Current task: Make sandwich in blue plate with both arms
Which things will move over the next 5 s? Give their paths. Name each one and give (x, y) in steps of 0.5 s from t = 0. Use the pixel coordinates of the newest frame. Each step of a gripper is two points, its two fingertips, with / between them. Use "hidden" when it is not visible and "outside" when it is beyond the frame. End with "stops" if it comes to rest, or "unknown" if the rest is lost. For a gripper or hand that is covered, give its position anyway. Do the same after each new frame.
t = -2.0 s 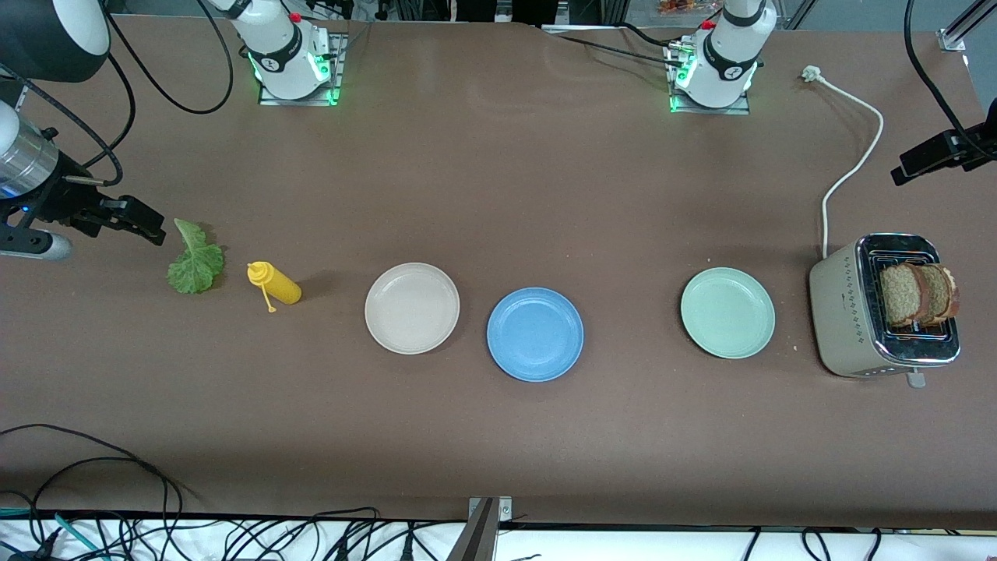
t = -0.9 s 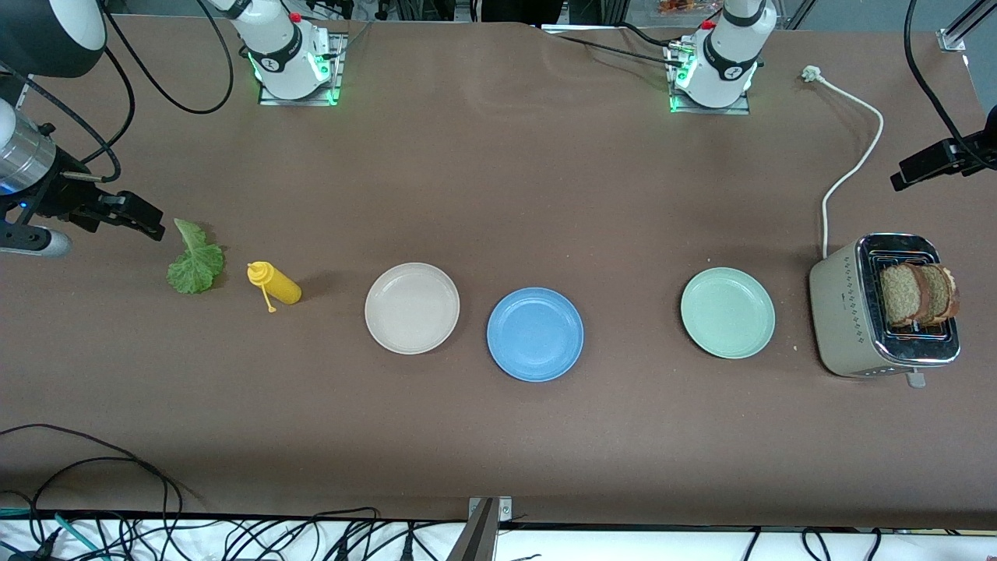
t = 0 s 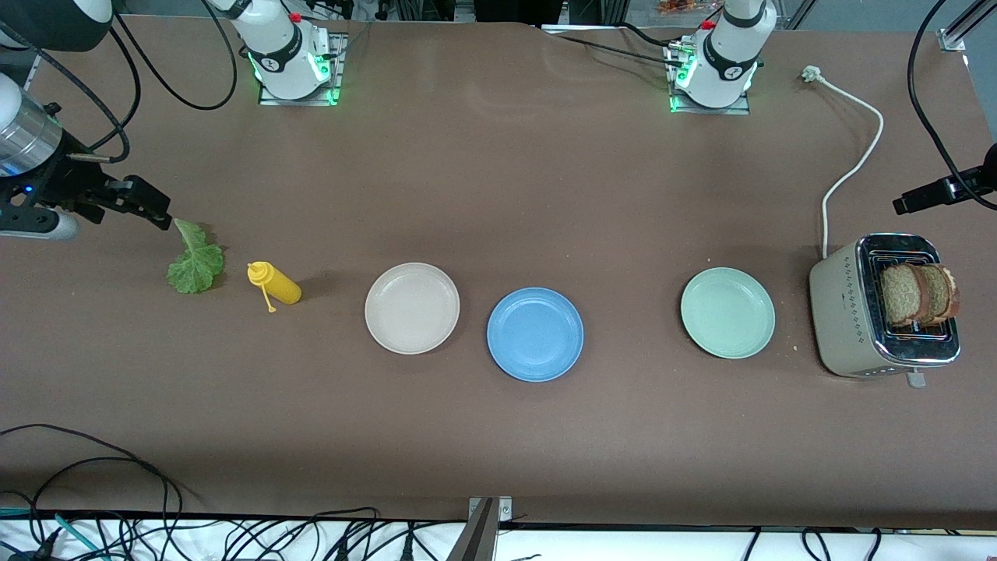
robot's left gripper: (897, 206)/(955, 190) (895, 207)/(953, 191) (867, 202)/(928, 191) (868, 202)/(929, 191) (868, 202)/(929, 191) (868, 202)/(929, 191) (870, 203)/(931, 191) (878, 218)/(935, 206) (904, 248)/(963, 237) (911, 281)/(966, 279) (894, 287)/(945, 286)
robot's right gripper: (103, 218)/(165, 224) (122, 204)/(183, 209) (125, 207)/(185, 212) (132, 207)/(192, 211) stops

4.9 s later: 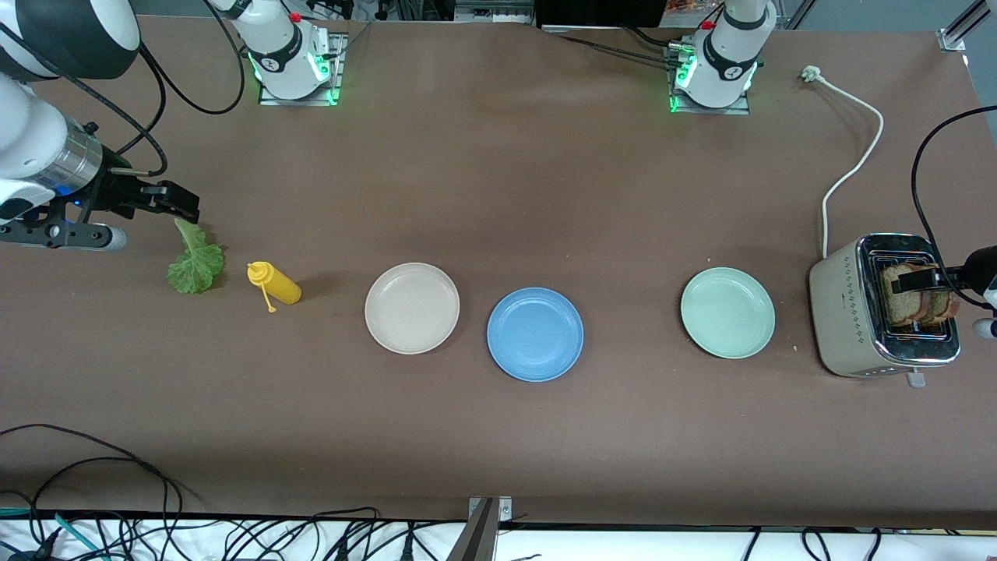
bread slice: (902, 296) (900, 295) (898, 295) (897, 291) (896, 287) (896, 282) (854, 269) (772, 266) (655, 290) (580, 301) (544, 319)
robot's left gripper: (896, 287)/(947, 285) (886, 292)/(935, 290) (890, 293)/(919, 292) (899, 292)/(904, 292) (908, 284)/(914, 283) (908, 269)/(912, 269) (908, 244)/(913, 244) (795, 255)/(799, 256) (681, 283)/(683, 284) (600, 299)/(603, 299) (560, 312)/(562, 312)

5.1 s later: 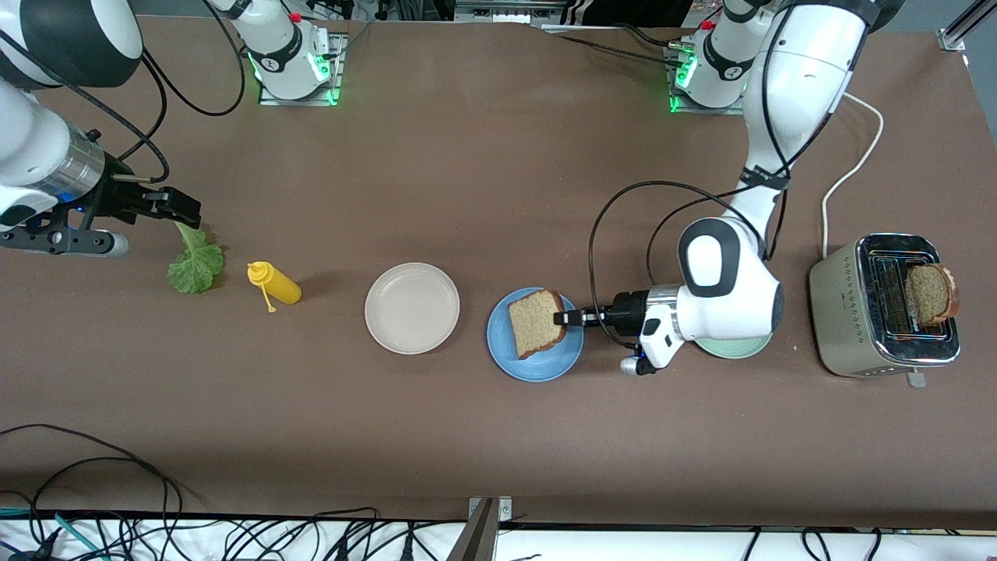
robot's left gripper: (555, 317)/(558, 316) (549, 323)/(551, 322) (549, 323)/(551, 322) (555, 329)/(558, 330) (564, 336)/(580, 339) (617, 360)/(642, 367) (695, 335)/(731, 355) (818, 297)/(869, 321) (910, 230)/(968, 245) (954, 208)/outside (914, 195)/(977, 192)
robot's right gripper: (136, 219)/(194, 223) (136, 219)/(194, 223) (137, 220)/(196, 225) (138, 221)/(196, 225) (131, 223)/(189, 228) (131, 239)/(186, 246) (139, 252)/(188, 253) (157, 258)/(200, 247) (160, 246)/(198, 235) (168, 240)/(200, 232) (186, 237)/(190, 236)

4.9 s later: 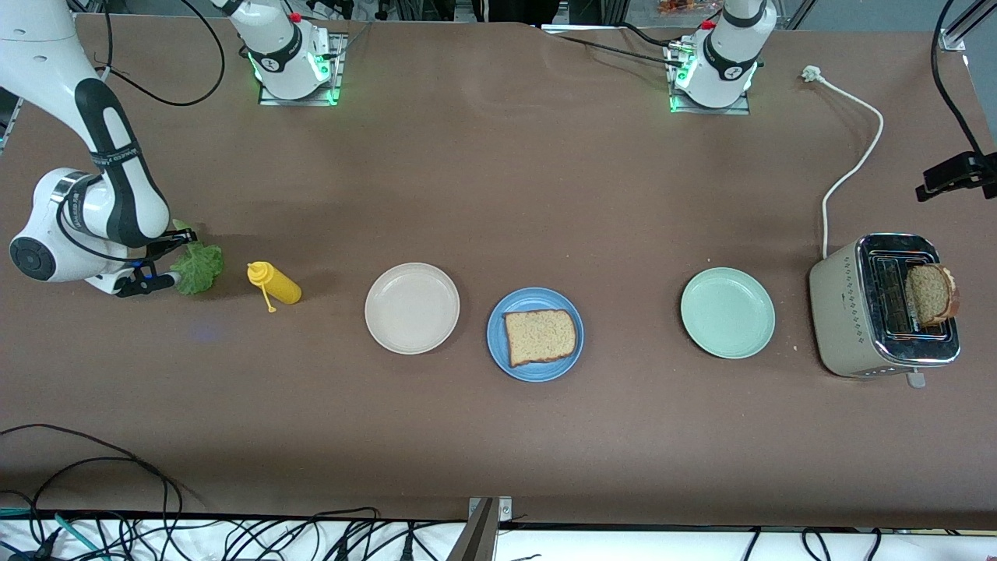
green lettuce leaf: (195, 263) (171, 275) (144, 292) (216, 306) (361, 317) (494, 320) (544, 321) (547, 331) stops
robot's right gripper: (184, 237)/(192, 236) (164, 245)/(165, 244) (135, 256)/(137, 255) (209, 265)/(211, 264) (355, 277)/(357, 276) (473, 298)/(475, 296) (519, 300)/(520, 299) (515, 319)/(516, 318) (517, 320)/(518, 318) (513, 327)/(529, 303) (476, 342)/(504, 308)

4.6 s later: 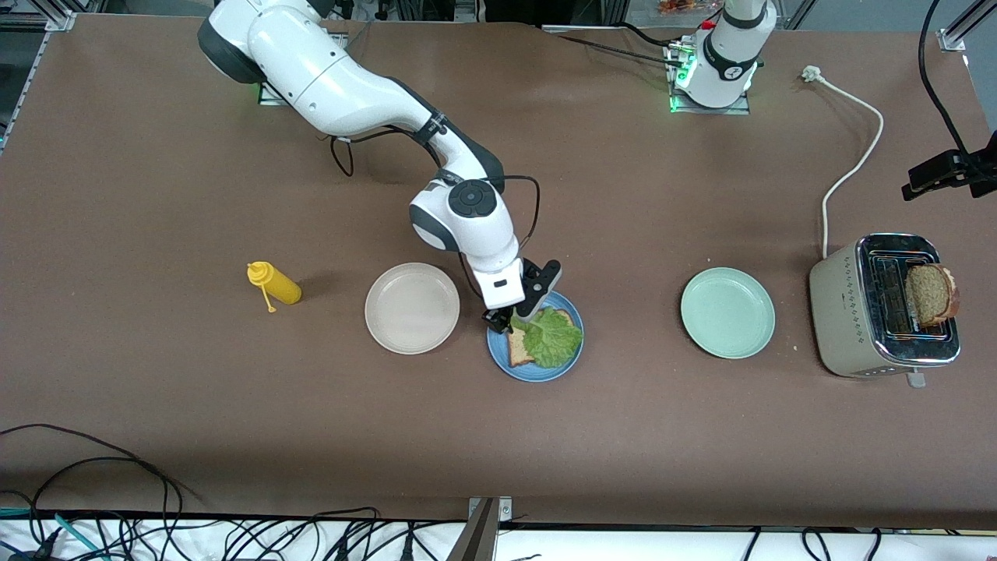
robot's right gripper: (510, 330)/(528, 304) (453, 342)/(486, 308) (345, 305)/(389, 272) (227, 279)/(280, 255) (212, 271)/(263, 249) (211, 277)/(249, 245) (218, 284)/(242, 243) (223, 275)/(238, 232) (237, 281)/(248, 238) (242, 292)/(251, 250) (254, 298)/(262, 257)

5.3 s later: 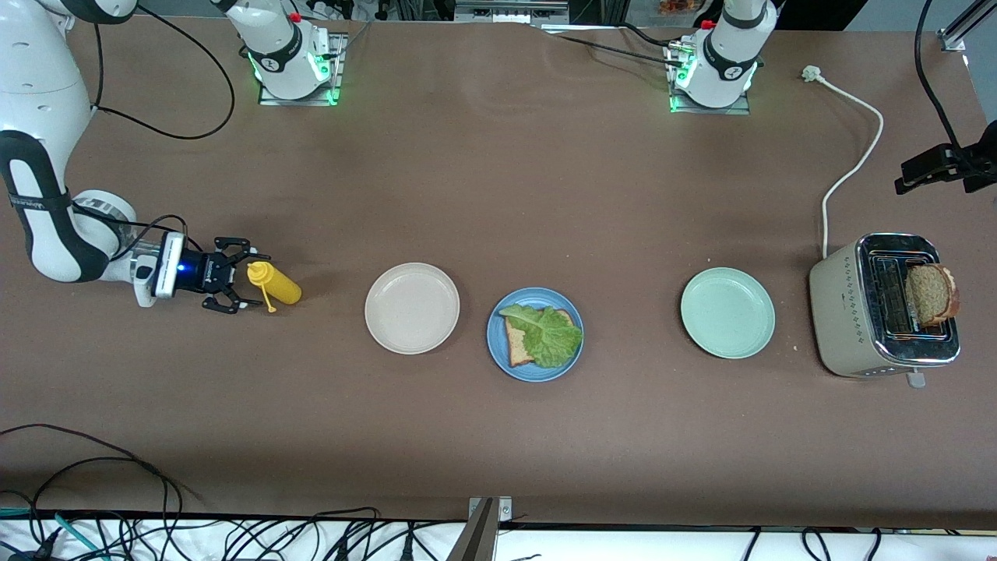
yellow mustard bottle: (274, 284) (274, 284) (270, 291) (240, 310) (265, 315) (355, 311) (410, 292) (438, 300) (448, 320) (458, 315) (463, 308)
robot's right gripper: (263, 300)/(270, 259) (280, 304)/(286, 263) (287, 302)/(291, 279) (264, 316)/(266, 306) (292, 320)/(294, 315) (369, 320)/(370, 317) (423, 307)/(424, 305) (445, 316)/(446, 315) (448, 341)/(448, 340) (455, 336)/(455, 335) (462, 327)/(462, 327)

